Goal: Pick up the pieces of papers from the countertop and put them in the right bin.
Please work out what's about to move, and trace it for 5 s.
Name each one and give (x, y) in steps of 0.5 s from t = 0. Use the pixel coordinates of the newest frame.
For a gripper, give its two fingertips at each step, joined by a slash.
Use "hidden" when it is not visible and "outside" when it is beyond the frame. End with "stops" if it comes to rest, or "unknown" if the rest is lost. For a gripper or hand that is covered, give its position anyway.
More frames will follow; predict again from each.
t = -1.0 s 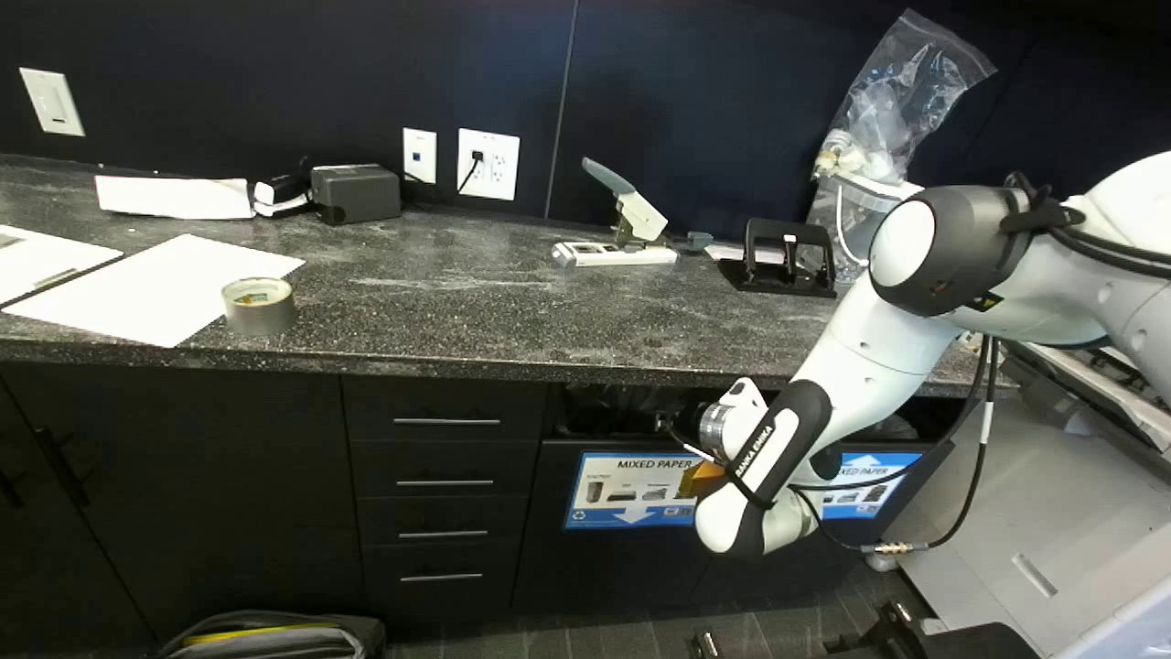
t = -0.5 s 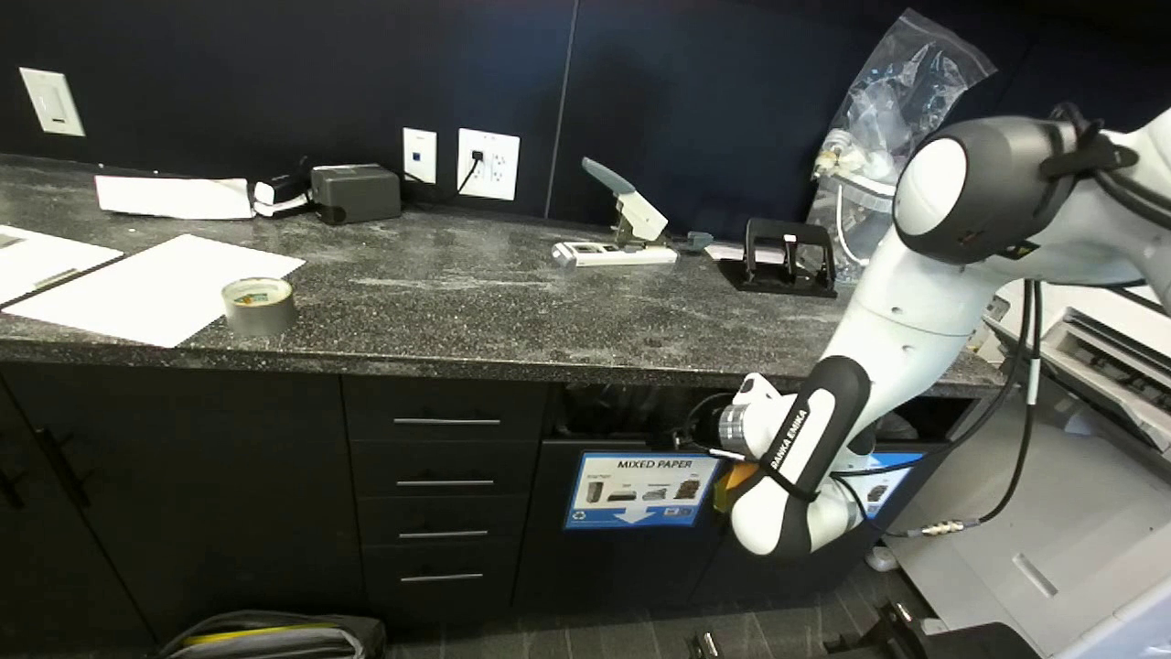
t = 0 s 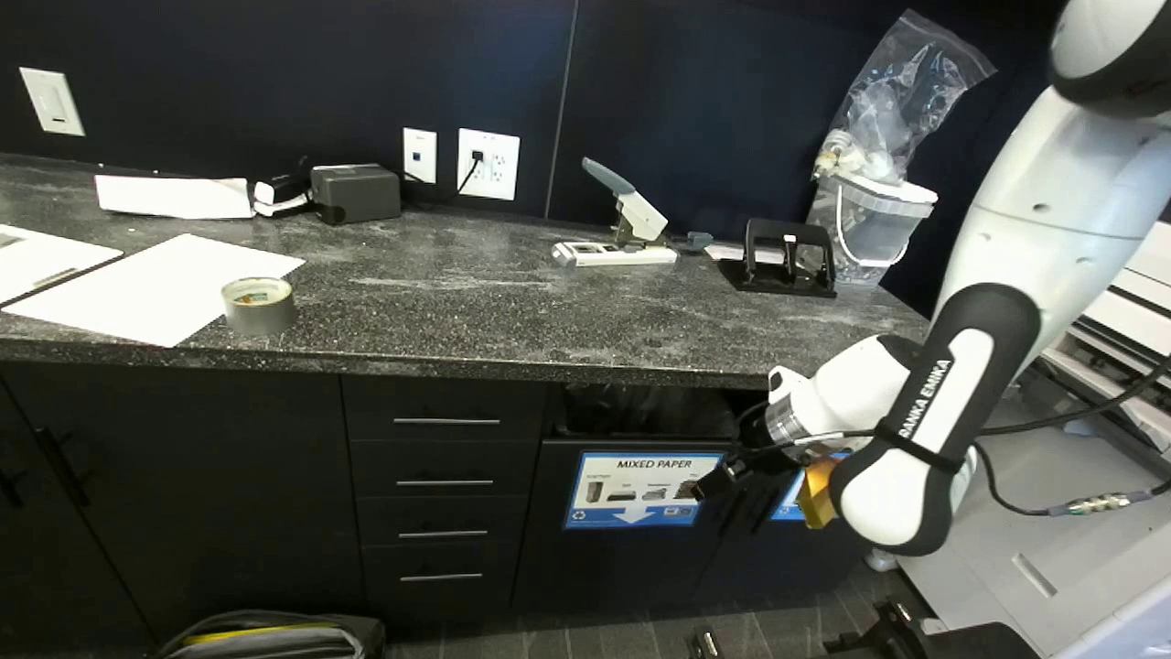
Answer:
gripper: (728, 474)/(696, 497) (759, 532)/(733, 571) (760, 523)/(730, 560) (756, 475)/(718, 499) (761, 403)/(714, 417) (764, 307)/(714, 316) (780, 216)/(725, 225) (848, 196)/(786, 205) (1046, 165)/(976, 171) outside outside/(1158, 160)

